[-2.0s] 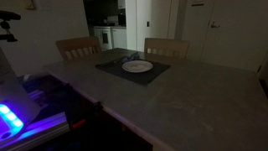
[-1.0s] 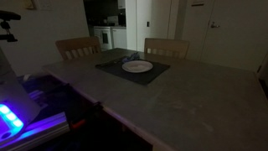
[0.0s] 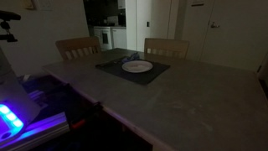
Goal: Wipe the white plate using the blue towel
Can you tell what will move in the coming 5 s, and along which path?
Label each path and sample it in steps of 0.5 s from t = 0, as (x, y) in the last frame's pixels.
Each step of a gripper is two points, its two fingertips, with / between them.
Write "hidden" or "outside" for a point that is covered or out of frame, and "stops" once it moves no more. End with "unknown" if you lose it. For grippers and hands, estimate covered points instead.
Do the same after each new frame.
gripper: (108, 5)/(94, 6) (115, 19)/(102, 19) (122, 32)/(109, 31) (124, 36)/(112, 35) (127, 42)/(115, 41) (137, 46)/(126, 45) (140, 53)/(129, 51) (141, 58)/(131, 55) (138, 58)/(131, 56) (133, 58)/(131, 58) (130, 56)/(129, 56)

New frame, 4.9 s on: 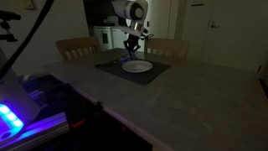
blue towel: (128, 58) (128, 55) (130, 49) (131, 49) (133, 57) (134, 61) (130, 64) (129, 66) (135, 67) (139, 66) (140, 64)
gripper: (130, 56)/(129, 56) (130, 52)/(129, 51) (132, 44)/(131, 44) (134, 45)/(133, 44) (135, 53)/(134, 53) (136, 58)/(135, 58) (132, 62)/(131, 62) (133, 66)/(132, 65) (138, 67)/(137, 67) (142, 67)/(141, 67) (142, 64)/(141, 64)

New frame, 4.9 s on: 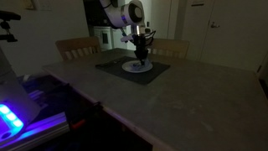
blue towel: (141, 65) (137, 63) (135, 64) (134, 65) (140, 66) (145, 65) (142, 63) (136, 63) (128, 64) (132, 65) (137, 65)
gripper: (143, 65)/(142, 65) (138, 63)/(137, 62) (136, 64)/(135, 64) (136, 66)/(135, 66) (140, 67)/(140, 67) (147, 65)/(147, 65) (144, 63)/(144, 63) (136, 61)/(135, 60) (129, 66)/(129, 65) (134, 68)/(133, 68) (140, 69)/(139, 69)

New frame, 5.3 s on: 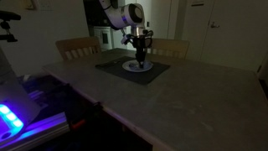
blue towel: (140, 65) (141, 62) (136, 61) (132, 64) (137, 65) (143, 64) (149, 59) (144, 58) (139, 57) (134, 55) (135, 56)
gripper: (142, 68)/(141, 68) (143, 63)/(143, 63) (137, 62)/(136, 61) (133, 66)/(133, 66) (140, 68)/(139, 68) (144, 67)/(143, 68) (148, 56)/(148, 56) (142, 46)/(142, 46) (133, 47)/(132, 47) (135, 53)/(134, 53) (136, 55)/(135, 54)

